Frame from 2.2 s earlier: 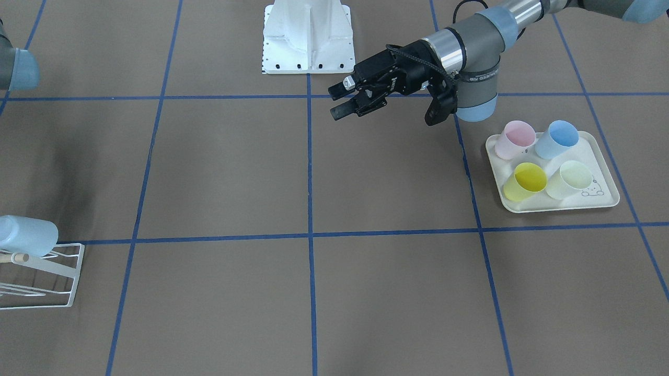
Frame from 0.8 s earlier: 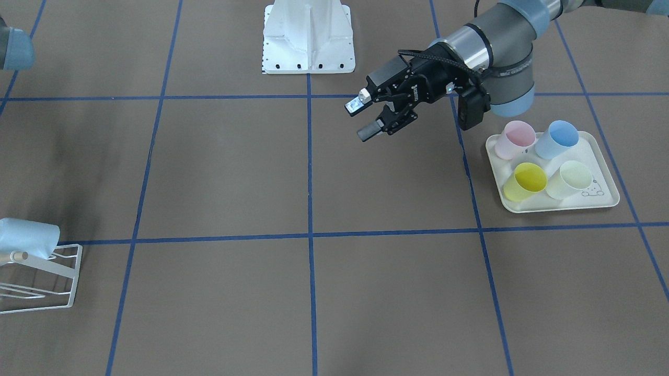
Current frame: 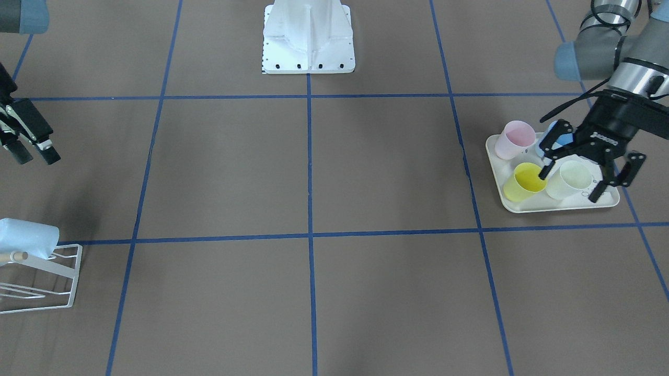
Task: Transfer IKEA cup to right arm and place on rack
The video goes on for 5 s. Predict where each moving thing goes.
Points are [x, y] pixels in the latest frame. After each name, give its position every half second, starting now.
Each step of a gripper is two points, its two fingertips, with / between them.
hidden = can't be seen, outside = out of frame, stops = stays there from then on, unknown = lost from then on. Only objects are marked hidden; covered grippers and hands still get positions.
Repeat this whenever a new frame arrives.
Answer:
white plastic cup: [569, 180] [569, 180] [569, 180] [569, 180] [569, 180] [569, 180] [577, 176] [589, 170] [601, 165] [511, 146] [403, 126]
robot's left gripper: [584, 200]/[538, 180] [637, 199]/[590, 184] [631, 193]/[589, 182] [617, 182]/[579, 173] [616, 183]/[579, 175] [613, 184]/[578, 177] [597, 184]/[574, 179] [584, 177]/[583, 177] [620, 167]/[618, 167] [582, 150]/[581, 150] [416, 135]/[415, 135]
robot's right gripper: [53, 163]/[27, 163] [84, 148]/[60, 149] [100, 140]/[80, 143] [113, 138]/[92, 141] [116, 139]/[95, 142] [117, 139]/[96, 142] [118, 140]/[96, 143] [118, 140]/[97, 143] [120, 142]/[99, 145] [125, 142]/[104, 146] [145, 137]/[125, 143]

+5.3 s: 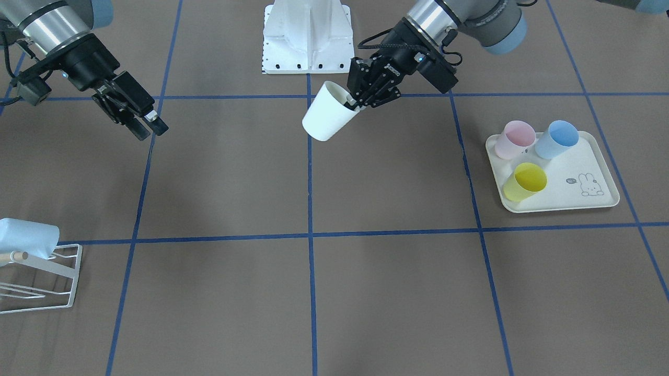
white plastic cup: [330, 112] [305, 99] [280, 86] [254, 73] [250, 65] [248, 60] [248, 60] [218, 74] [100, 131] hidden hidden
robot's left gripper: [343, 117]/[342, 116] [301, 102]/[301, 101] [275, 89]/[275, 88] [264, 83]/[263, 82] [260, 77]/[260, 76] [256, 70]/[256, 69] [260, 77]/[255, 66] [282, 91]/[269, 61] [297, 112]/[279, 82] [300, 117]/[280, 90] [301, 121]/[281, 94]
robot's right gripper: [165, 132]/[148, 137] [198, 107]/[191, 112] [229, 74]/[225, 82] [242, 67]/[238, 74] [240, 74]/[240, 78] [241, 81]/[242, 83] [244, 83]/[245, 84] [226, 93]/[226, 96] [100, 150]/[92, 153] outside outside

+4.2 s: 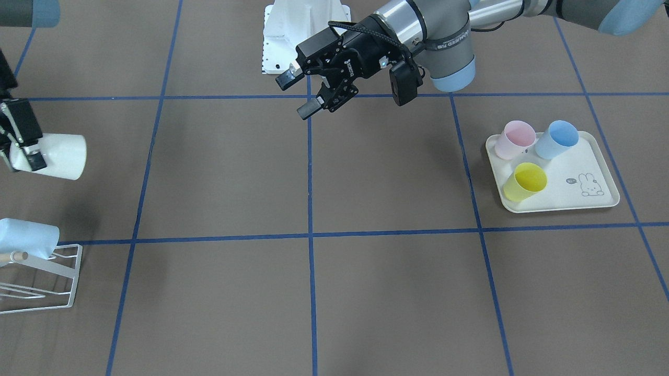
robot's left gripper: [299, 115]/[280, 87] [300, 118]/[281, 91] [302, 122]/[282, 96] [302, 123]/[282, 97] [301, 122]/[281, 97] [301, 122]/[280, 96] [300, 121]/[280, 95] [300, 120]/[280, 94] [300, 120]/[280, 93] [300, 118]/[279, 91] [310, 131]/[284, 104]
robot's right gripper: [38, 170]/[20, 171] outside outside outside outside outside outside outside outside outside outside

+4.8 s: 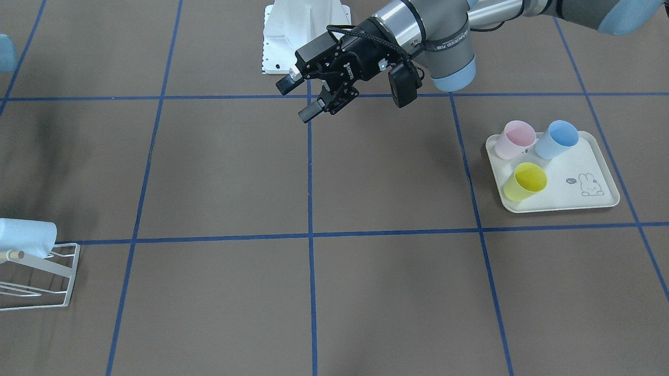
robot's left gripper: [301, 120]/[280, 92] [342, 148]/[307, 123] [474, 165]/[430, 146] [592, 159]/[546, 141] [619, 155]/[577, 140] [621, 156]/[581, 143] [612, 154]/[575, 141] [609, 152]/[574, 140] [603, 148]/[568, 137] [589, 147]/[559, 136] [572, 143]/[568, 142]
robot's right gripper: outside outside [23, 156]/outside [62, 153]/[25, 157] [81, 150]/[45, 155] [88, 149]/[53, 155] [93, 149]/[58, 154] stops

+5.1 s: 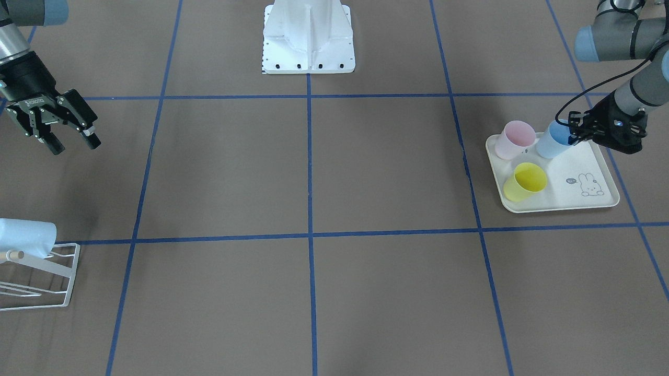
light blue plastic cup: [557, 139] [571, 140] [565, 143] [509, 148] [436, 142] [363, 135] [295, 128] [281, 111] [272, 103] [265, 96] [262, 91]
robot's left gripper: [571, 142]/[569, 142] [594, 136]/[593, 136] [594, 147]/[593, 147] [517, 145]/[515, 145] [387, 131]/[386, 130] [323, 135]/[322, 135] [308, 133]/[307, 133] [292, 120]/[292, 119] [281, 111]/[281, 111] [274, 105]/[274, 104] [271, 100]/[271, 99]
robot's right gripper: [96, 147]/[63, 152] [101, 148]/[67, 154] [111, 150]/[78, 156] [135, 150]/[105, 157] [171, 145]/[147, 151] [210, 124]/[189, 133] [241, 103]/[233, 107] [244, 104]/[243, 105] stops

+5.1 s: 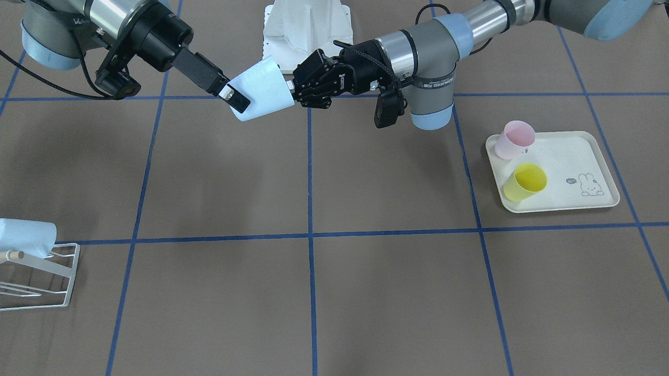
light blue plastic cup: [261, 90] [261, 87] [245, 97] [193, 137] [134, 177] [64, 217] [0, 253] hidden hidden hidden hidden
robot's left gripper: [271, 100]/[271, 99] [271, 98]/[270, 97] [277, 107]/[272, 89] [287, 115]/[279, 90] [290, 121]/[282, 97] [295, 125]/[287, 102] stops
robot's right gripper: [247, 107]/[248, 104] [251, 106]/[251, 104] [251, 104]/[252, 103] [212, 132]/[210, 134] [119, 199]/[104, 199] [0, 255]/outside outside outside outside outside outside

